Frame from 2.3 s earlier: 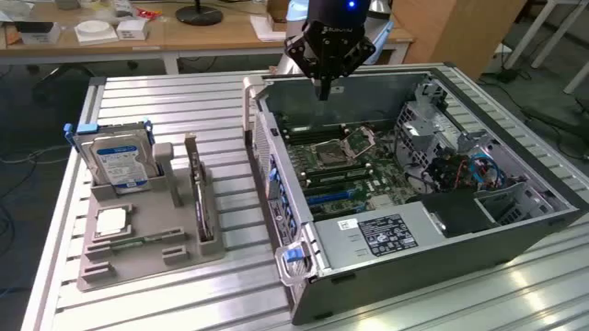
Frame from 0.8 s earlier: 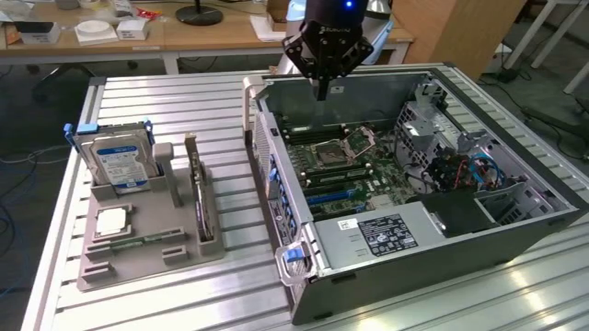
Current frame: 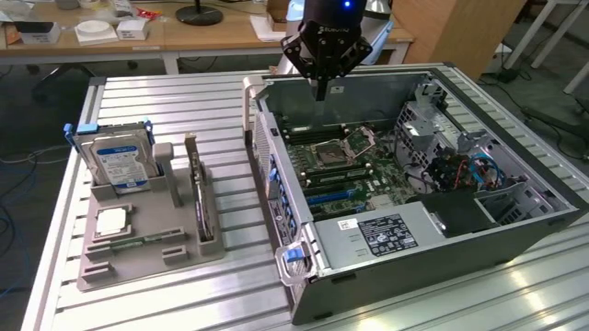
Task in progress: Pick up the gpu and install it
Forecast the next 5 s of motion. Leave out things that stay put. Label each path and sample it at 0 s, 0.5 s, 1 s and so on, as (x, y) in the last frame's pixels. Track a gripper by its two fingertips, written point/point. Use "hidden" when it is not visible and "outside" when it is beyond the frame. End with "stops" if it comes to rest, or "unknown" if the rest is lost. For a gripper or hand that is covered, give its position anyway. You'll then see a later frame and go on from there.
gripper: (317, 100)/(317, 100) (316, 100)/(316, 100) (315, 100)/(315, 100) (313, 100)/(313, 100) (310, 100)/(310, 100) (308, 101)/(308, 101) (305, 101)/(305, 101) (303, 101)/(303, 101) (300, 102)/(300, 102) (298, 102)/(298, 102) (295, 102)/(295, 102)

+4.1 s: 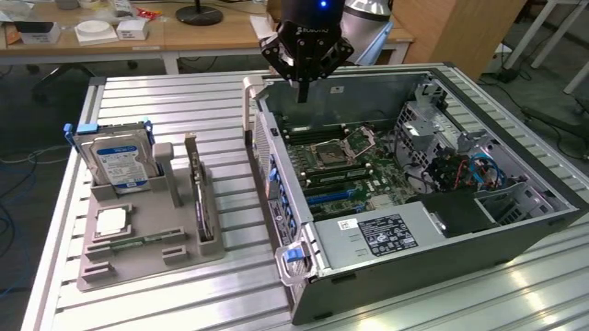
gripper: (300, 102)/(300, 102) (297, 102)/(297, 102) (295, 102)/(295, 102) (292, 103)/(292, 103) (290, 103)/(290, 103) (287, 103)/(287, 103) (285, 104)/(285, 104) (282, 104)/(282, 104) (280, 104)/(280, 104) stops

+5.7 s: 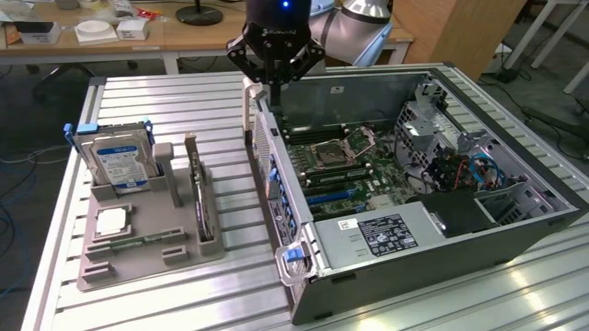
gripper: (273, 105)/(273, 105) (270, 106)/(270, 106) (267, 106)/(267, 106) (265, 106)/(265, 106) (262, 107)/(262, 107) (260, 107)/(260, 107) (257, 108)/(257, 108) (254, 108)/(254, 108) (251, 108)/(251, 108) (248, 109)/(248, 109) (245, 109)/(245, 109)

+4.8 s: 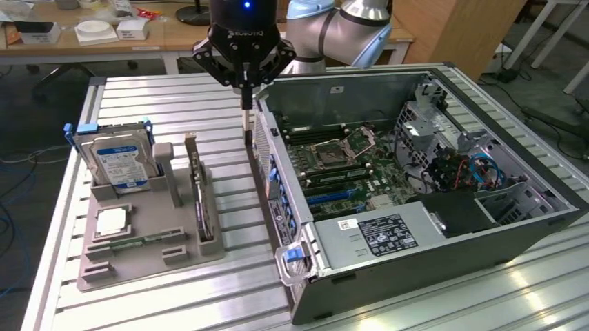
gripper: (246, 109)/(246, 109) (243, 110)/(243, 110) (240, 110)/(240, 110) (238, 110)/(238, 110) (235, 111)/(235, 111) (233, 111)/(232, 111) (230, 112)/(230, 112) (227, 112)/(227, 112) (225, 112)/(225, 112) (222, 113)/(222, 113) (220, 113)/(220, 113)

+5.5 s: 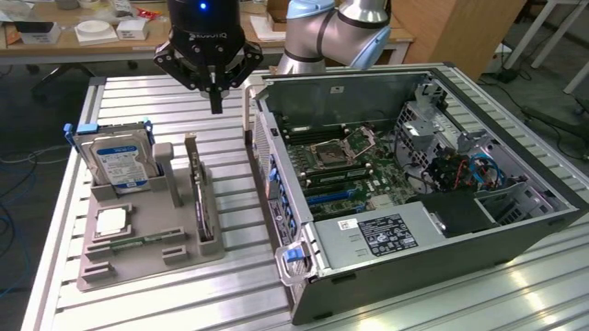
gripper: (217, 113)/(217, 113) (215, 114)/(215, 114) (212, 114)/(212, 114) (210, 115)/(210, 115) (207, 115)/(207, 115) (203, 116)/(203, 116) (199, 116)/(198, 116) (194, 117)/(194, 117) stops

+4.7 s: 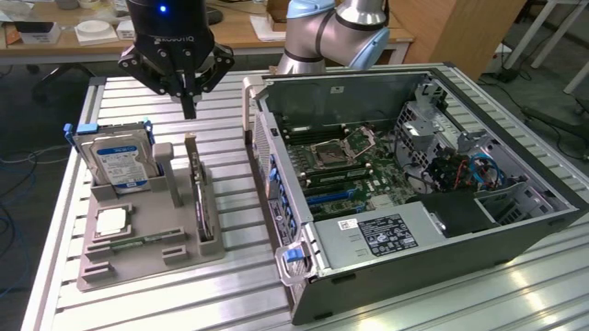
gripper: (191, 119)/(191, 119) (191, 119)/(191, 119) (196, 121)/(186, 121) (205, 122)/(177, 123) (210, 121)/(172, 123) (209, 120)/(172, 124) (209, 120)/(171, 125) (208, 121)/(171, 127) (208, 123)/(171, 130) (208, 127)/(171, 134) (209, 132)/(172, 139)

